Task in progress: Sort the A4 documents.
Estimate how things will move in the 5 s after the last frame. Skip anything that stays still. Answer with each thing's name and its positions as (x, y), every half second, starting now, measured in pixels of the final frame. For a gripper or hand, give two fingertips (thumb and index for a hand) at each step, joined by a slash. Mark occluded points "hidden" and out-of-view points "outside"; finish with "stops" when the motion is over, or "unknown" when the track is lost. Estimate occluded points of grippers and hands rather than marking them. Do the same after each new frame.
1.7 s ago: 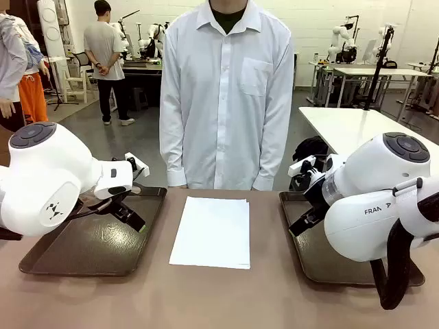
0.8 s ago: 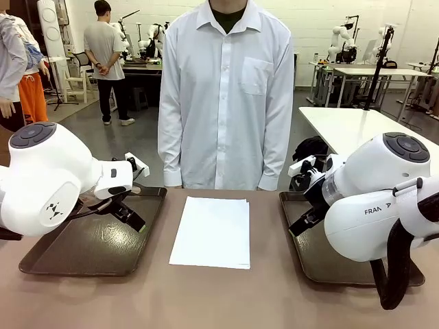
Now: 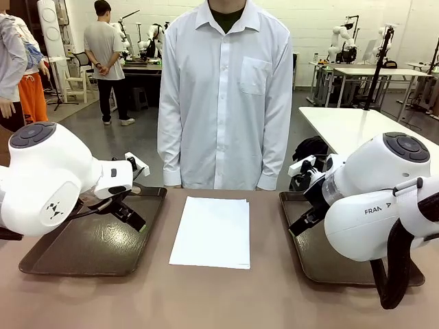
white A4 sheet: (213, 231) (213, 231) (213, 231) (213, 231) (213, 231) (213, 231) (213, 231) (213, 231) (211, 225) (211, 205) (227, 170)
hand on the left: outside outside outside outside outside outside (191, 189)/(184, 196) (193, 197)/(184, 202) (194, 199)/(183, 203) (196, 182)/(185, 188) (205, 165)/(197, 169)
hand on the right: outside outside outside outside outside outside (254, 190)/(261, 196) (251, 195)/(258, 202) (249, 196)/(252, 205) (251, 182)/(249, 192) (249, 166)/(259, 170)
robot's left gripper: (142, 228)/(121, 212) (136, 187)/(113, 176) (95, 168)/(79, 155) (83, 156)/(71, 143) (85, 160)/(74, 148) (85, 164)/(74, 152) stops
robot's right gripper: (316, 216)/(293, 231) (341, 193)/(319, 205) (395, 177)/(378, 185) (402, 173)/(386, 178) (397, 177)/(381, 184) (393, 181)/(378, 188) stops

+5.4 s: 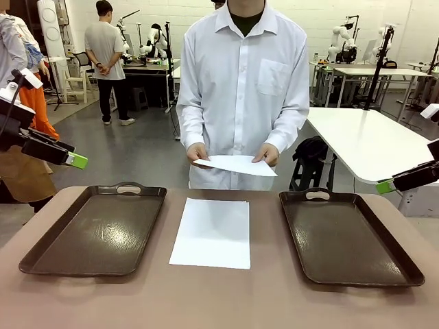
white A4 sheet: (235, 163) (237, 164) (228, 158) (221, 161) (218, 163) (212, 164) stops
hand on the left: (209, 161)/(204, 168) (213, 158)/(204, 163) (206, 156)/(198, 159) (202, 157)/(192, 160) (199, 158)/(188, 161) (194, 158)/(183, 162) stops
hand on the right: (253, 162)/(263, 166) (255, 158)/(265, 162) (307, 179)/(335, 195) (332, 182)/(355, 196) (332, 179)/(352, 194) (327, 175)/(347, 190) (325, 174)/(344, 189) (323, 173)/(342, 188) (322, 174)/(340, 188) (320, 175)/(338, 188) (317, 176)/(333, 190)
robot's right gripper: (395, 181)/(379, 188) (395, 181)/(379, 188) (395, 181)/(379, 188) (395, 181)/(379, 189) (395, 181)/(379, 189) (394, 182)/(378, 189) (345, 198)/(330, 199) (294, 188)/(284, 173) (260, 194)/(248, 175) (246, 189)/(237, 165) (242, 184)/(234, 159)

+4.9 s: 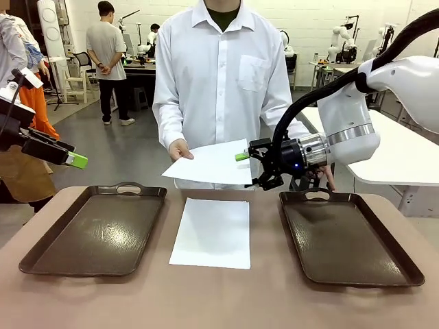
white A4 sheet: (213, 162) (212, 162) (213, 160) (213, 159) (217, 158) (216, 161) (215, 167) (218, 172) (226, 176) (236, 174) (279, 176)
hand on the left: (193, 158)/(182, 162) (193, 158)/(182, 162) (193, 157)/(182, 161) (193, 156)/(182, 161) (195, 155)/(184, 160) (194, 154)/(184, 160) (191, 157)/(184, 164) (185, 167)/(183, 174) (181, 186)/(174, 189) (173, 188)/(168, 192) (175, 187)/(169, 192)
hand on the right: (318, 176)/(334, 190) (314, 178)/(331, 192) (315, 179)/(331, 193) (314, 180)/(331, 194) (314, 180)/(331, 193) (314, 180)/(330, 194) (313, 180)/(329, 193) (312, 179)/(327, 192) (311, 179)/(326, 191) (309, 178)/(325, 191) (310, 175)/(327, 191)
robot's right gripper: (244, 184)/(235, 159) (235, 182)/(230, 154) (239, 179)/(236, 151) (233, 177)/(230, 158) (230, 166)/(230, 161) (230, 165)/(230, 165) (230, 165)/(230, 165) (230, 165)/(230, 165) (230, 165)/(230, 165) (237, 157)/(237, 157) (285, 160)/(285, 159)

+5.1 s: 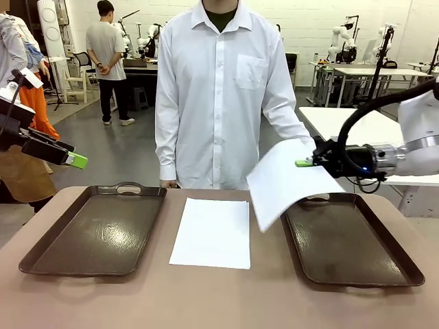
white A4 sheet: (288, 177) (302, 189) (315, 201) (329, 213) (336, 225) (339, 230) (336, 231) (339, 233) (342, 234) (344, 234) (345, 234)
hand on the right: (310, 175)/(327, 191) (310, 174)/(328, 190) (310, 173)/(329, 190) (310, 173)/(329, 189) (310, 174)/(331, 189) (311, 175)/(332, 190) (311, 174)/(332, 190) (301, 175)/(318, 188) (261, 179)/(265, 182) (254, 186)/(260, 189) (255, 187)/(260, 190)
robot's right gripper: (293, 164)/(293, 164) (324, 174)/(324, 173) (321, 195)/(321, 195) (339, 205)/(339, 205) (346, 218)/(346, 218) (352, 225)/(352, 225) (350, 228)/(349, 226) (365, 232)/(354, 222) (388, 236)/(364, 223) (391, 234)/(366, 222) (391, 235)/(366, 222)

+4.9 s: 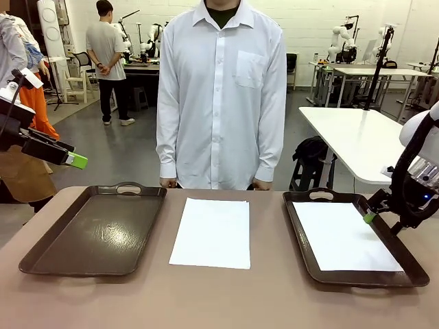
white A4 sheet: (213, 232) (213, 232) (213, 232) (213, 232) (213, 232) (213, 232) (213, 232) (213, 232) (217, 230) (214, 219) (219, 188)
hand on the left: (174, 186)/(169, 188) (176, 186)/(171, 188) (178, 186)/(172, 189) (177, 186)/(172, 189) (177, 186)/(171, 189) (176, 186)/(170, 188) (178, 186)/(172, 188) (193, 191)/(185, 199) (198, 202)/(187, 204) (189, 188)/(185, 193) (191, 170)/(188, 174)
hand on the right: (254, 187)/(259, 191) (257, 186)/(261, 190) (257, 186)/(261, 191) (255, 187)/(260, 191) (254, 187)/(259, 191) (253, 187)/(258, 191) (246, 183)/(249, 189) (250, 194)/(257, 199) (243, 202)/(253, 206) (242, 188)/(248, 196) (243, 174)/(248, 184)
robot's right gripper: (391, 235)/(366, 222) (391, 235)/(366, 222) (391, 233)/(366, 221) (395, 184)/(375, 178) (406, 156)/(400, 159) (400, 155)/(397, 158) (397, 157)/(395, 161) stops

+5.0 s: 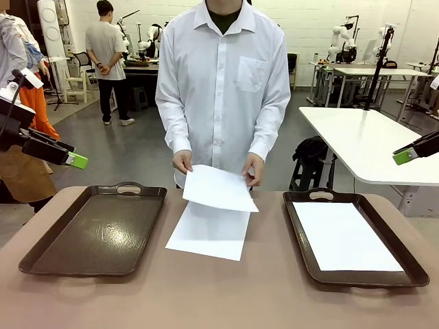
white A4 sheet: (219, 188) (218, 178) (223, 171) (231, 168) (236, 164) (235, 161) (233, 159) (234, 161) (233, 167) (236, 166) (240, 166)
hand on the left: (191, 170)/(188, 174) (192, 164)/(188, 168) (196, 160)/(192, 164) (203, 156)/(200, 161) (206, 155)/(203, 159) (205, 151)/(202, 156) (204, 149)/(200, 155) (165, 171)/(156, 173) (134, 178)/(120, 190) (139, 173)/(122, 185) (144, 171)/(123, 183)
hand on the right: (243, 174)/(248, 184) (242, 166)/(250, 170) (246, 162)/(255, 164) (254, 159)/(262, 162) (257, 157)/(265, 160) (255, 154)/(263, 157) (253, 154)/(261, 157) (257, 154)/(263, 159) (252, 156)/(261, 160) (254, 156)/(262, 160) (259, 156)/(268, 159)

